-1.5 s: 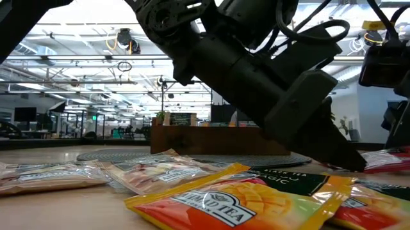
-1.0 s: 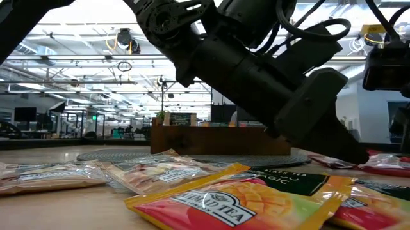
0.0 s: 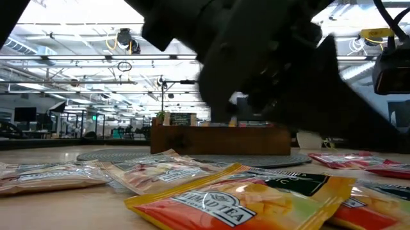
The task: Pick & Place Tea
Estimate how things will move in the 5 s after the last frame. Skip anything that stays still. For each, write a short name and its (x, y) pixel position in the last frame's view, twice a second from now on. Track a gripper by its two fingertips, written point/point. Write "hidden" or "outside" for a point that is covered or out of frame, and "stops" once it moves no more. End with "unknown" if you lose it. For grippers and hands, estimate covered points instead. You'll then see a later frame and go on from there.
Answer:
red strawberry tea sachet: (398, 170) (402, 170) (405, 170) (407, 171) (407, 160) (406, 107) (381, 76) (352, 95) (294, 72) (263, 87) (261, 101)
orange mango tea sachet: (243, 199) (243, 199) (243, 199) (243, 199) (243, 199) (243, 199) (208, 211) (183, 208) stops
orange mango tea sachet: (370, 204) (370, 204) (370, 204) (370, 204) (370, 204) (370, 204) (351, 186) (325, 190) stops
left gripper: (404, 151)/(406, 146) (406, 159)/(408, 155) (408, 168)/(409, 164) (409, 175)/(409, 171) (398, 172)/(399, 168) (337, 155)/(343, 151) (278, 185)/(284, 181) (229, 127)/(235, 125) (176, 105)/(182, 101) (152, 96)/(158, 92) (149, 100)/(156, 96)
right gripper: (409, 160)/(409, 153) (409, 161)/(409, 155) (409, 162)/(409, 157) (409, 162)/(409, 158) (409, 147)/(407, 144) (409, 82)/(406, 80) (391, 60)/(387, 56) (360, 84)/(356, 79) (301, 63)/(298, 60) (267, 80)/(264, 76) (264, 95)/(262, 92)

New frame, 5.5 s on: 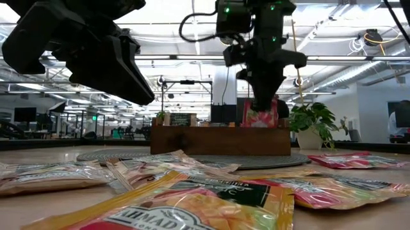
red strawberry tea sachet: (260, 116) (258, 130) (256, 134) stops
orange mango tea sachet: (183, 208) (183, 208) (183, 208) (183, 208) (183, 208) (183, 208) (183, 209) (184, 211) (184, 211) (184, 211) (216, 209)
orange mango tea sachet: (325, 190) (325, 190) (325, 190) (325, 190) (325, 190) (325, 190) (325, 190) (322, 189) (322, 189) (322, 189) (308, 184)
beige vanilla tea sachet: (162, 173) (162, 173) (162, 173) (162, 173) (162, 173) (162, 173) (157, 171) (143, 165) (122, 163) (111, 163) (111, 163)
beige vanilla tea sachet: (189, 167) (189, 167) (189, 167) (189, 167) (189, 167) (189, 167) (183, 166) (169, 163) (153, 160) (146, 159) (146, 159)
left gripper: (147, 103)/(153, 99) (147, 103)/(153, 99) (145, 105)/(151, 100) (144, 107)/(151, 102) (87, 69)/(95, 64) (98, 46)/(106, 41) (186, 123)/(195, 116) (170, 153)/(176, 149) (163, 126)/(169, 122) (124, 130)/(137, 123) (142, 197)/(160, 187)
right gripper: (261, 111)/(259, 107) (259, 124)/(258, 121) (261, 123)/(252, 119) (259, 113)/(255, 109) (293, 41)/(271, 34) (353, 28)/(310, 39) (373, 37)/(320, 48) (354, 65)/(310, 72) (344, 77)/(305, 84) (342, 78)/(304, 85) (341, 82)/(305, 91)

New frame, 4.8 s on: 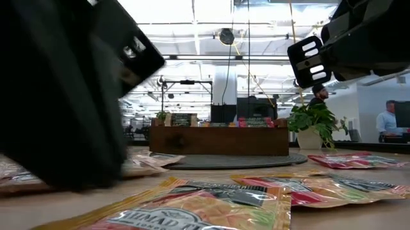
orange mango tea sachet: (184, 211) (263, 204) (279, 183) (301, 179) (314, 175) (315, 173) (318, 170) (322, 165) (326, 153) (272, 92) (230, 69)
orange mango tea sachet: (322, 189) (288, 177) (282, 167) (295, 166) (304, 165) (306, 165) (308, 165) (311, 165) stops
left gripper: (95, 188)/(115, 180) (214, 209)/(228, 196) (249, 182)/(258, 174) (273, 179)/(281, 172) (289, 176)/(296, 169) (291, 174)/(298, 167) (295, 172)/(302, 166) (290, 174)/(297, 169) (229, 131)/(236, 125) (177, 98)/(185, 90) (162, 94)/(170, 86)
right gripper: (341, 79)/(304, 86) (340, 88)/(307, 100) (322, 122)/(299, 98) (326, 140)/(310, 120) (328, 155)/(317, 136) (324, 161)/(317, 140) (334, 158)/(316, 140) (336, 162)/(314, 139) (335, 146)/(323, 131) (283, 81)/(278, 76) (242, 61)/(240, 58)

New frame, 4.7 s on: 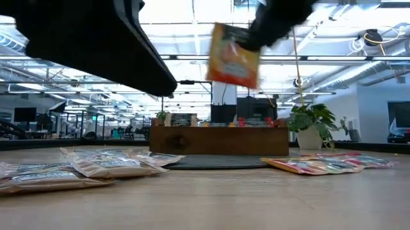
orange mango tea sachet: (234, 56) (228, 77) (223, 99) (222, 113) (218, 126) (217, 121) (217, 121) (217, 121) (217, 117) (218, 108) (220, 123)
left gripper: (167, 96)/(176, 88) (158, 93)/(166, 85) (149, 91)/(157, 83) (151, 94)/(160, 86) (142, 109)/(151, 100) (138, 112)/(147, 104) (135, 114)/(144, 105) (132, 115)/(141, 105) stops
right gripper: (246, 47)/(243, 43) (240, 71)/(238, 68) (234, 96)/(232, 92) (233, 110)/(232, 107) (230, 124)/(229, 120) (225, 120)/(224, 116) (220, 112)/(218, 108) (216, 107)/(213, 103) (216, 105)/(214, 102) (217, 98)/(215, 95) (215, 114)/(213, 111)

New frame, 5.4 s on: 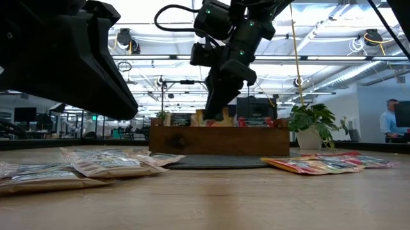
orange mango tea sachet: (214, 127) (218, 135) (218, 135) (218, 135) (218, 135) (218, 135) (218, 135) hidden hidden hidden hidden
left gripper: (128, 119)/(137, 111) (126, 119)/(135, 111) (96, 116)/(105, 108) (33, 93)/(43, 86) (87, 114)/(96, 109) (54, 96)/(62, 93) (27, 111)/(47, 104) (28, 121)/(65, 111) (69, 134)/(47, 125) (98, 141)/(75, 138) (105, 148)/(94, 149)
right gripper: (208, 118)/(206, 115) (209, 118)/(206, 114) (212, 88)/(210, 85) (249, 48)/(244, 47) (269, 58)/(261, 71) (226, 75)/(223, 72) (204, 81)/(202, 73) (155, 137)/(153, 128) (139, 144)/(135, 136) (133, 158)/(129, 150) (130, 170)/(126, 161)

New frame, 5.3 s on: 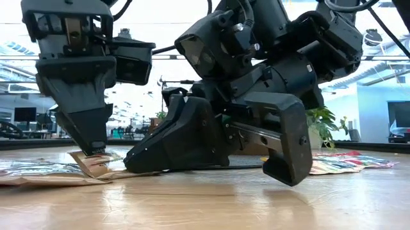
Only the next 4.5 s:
beige vanilla tea sachet: (115, 164) (117, 154) (105, 97) (90, 29) (84, 82) (110, 78) (143, 77) (163, 74) (171, 77) (176, 81)
left gripper: (98, 153)/(90, 154) (111, 139)/(102, 141) (99, 83)/(95, 82) (80, 17)/(83, 13) (69, 65)/(74, 61) (92, 64)/(97, 60) (128, 64)/(134, 60) (150, 62)/(155, 58) (97, 52)/(105, 47) (27, 39)/(37, 33)
right gripper: (130, 170)/(126, 162) (131, 170)/(126, 163) (135, 99)/(131, 92) (140, 10)/(136, 3) (157, 6)/(153, 3) (169, 20)/(160, 56) (166, 34)/(164, 58) (167, 55)/(168, 57) (172, 65)/(173, 62) (178, 72)/(179, 68)

